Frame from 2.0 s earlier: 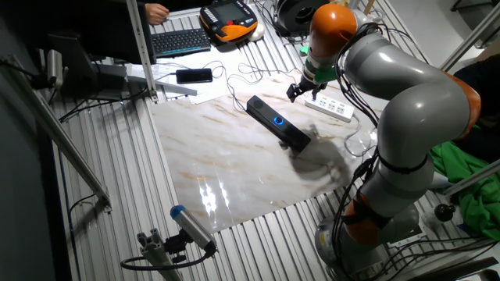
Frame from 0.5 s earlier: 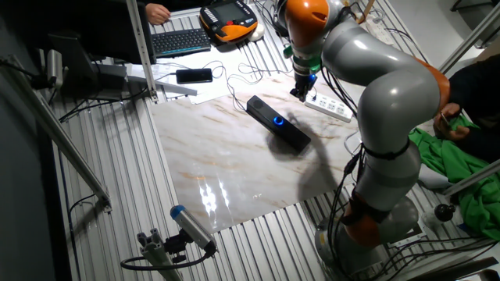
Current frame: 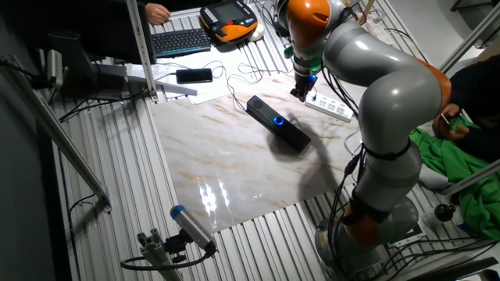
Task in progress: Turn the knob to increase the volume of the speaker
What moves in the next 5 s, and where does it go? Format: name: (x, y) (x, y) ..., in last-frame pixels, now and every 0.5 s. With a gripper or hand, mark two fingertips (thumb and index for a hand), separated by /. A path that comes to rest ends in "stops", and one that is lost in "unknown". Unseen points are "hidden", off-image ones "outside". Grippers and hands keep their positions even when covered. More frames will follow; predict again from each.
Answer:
human hand on the right: (445, 123)/(438, 119) (447, 126)/(439, 128) (448, 127)/(441, 130) (449, 131)/(441, 132) (451, 134)/(441, 133) (452, 137)/(441, 134) (452, 139)/(441, 136) (451, 139)/(441, 136) (450, 139)/(441, 136) (449, 139)/(440, 136) (441, 140)/(434, 140)
gripper: (301, 101)/(301, 101) (301, 102)/(301, 102) (301, 101)/(301, 101) (301, 101)/(301, 101) (296, 102)/(298, 101) (287, 108)/(293, 106) (285, 109)/(291, 107) (284, 111)/(290, 108) (283, 114)/(289, 112) stops

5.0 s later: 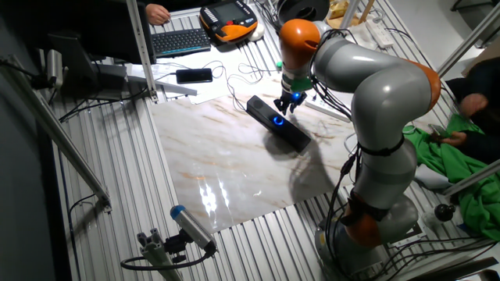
human hand on the right: (441, 140)/(434, 140) (434, 141)/(430, 140) (437, 139)/(433, 141) (447, 130)/(446, 137) (450, 126)/(450, 135) stops
gripper: (283, 115)/(289, 113) (283, 115)/(289, 112) (283, 115)/(289, 112) (283, 115)/(289, 112) (277, 114)/(283, 111) (271, 119)/(278, 112) (273, 121)/(281, 115) (274, 122)/(281, 116) stops

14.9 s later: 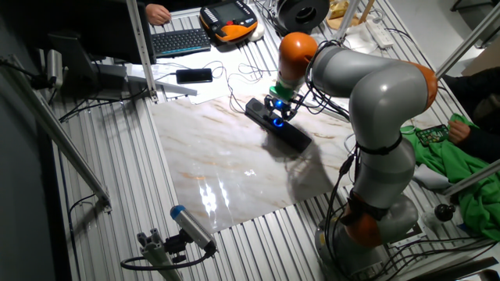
gripper: (269, 117)/(278, 123) (268, 117)/(279, 122) (268, 117)/(279, 120) (268, 117)/(279, 118) (268, 118)/(279, 117) stops

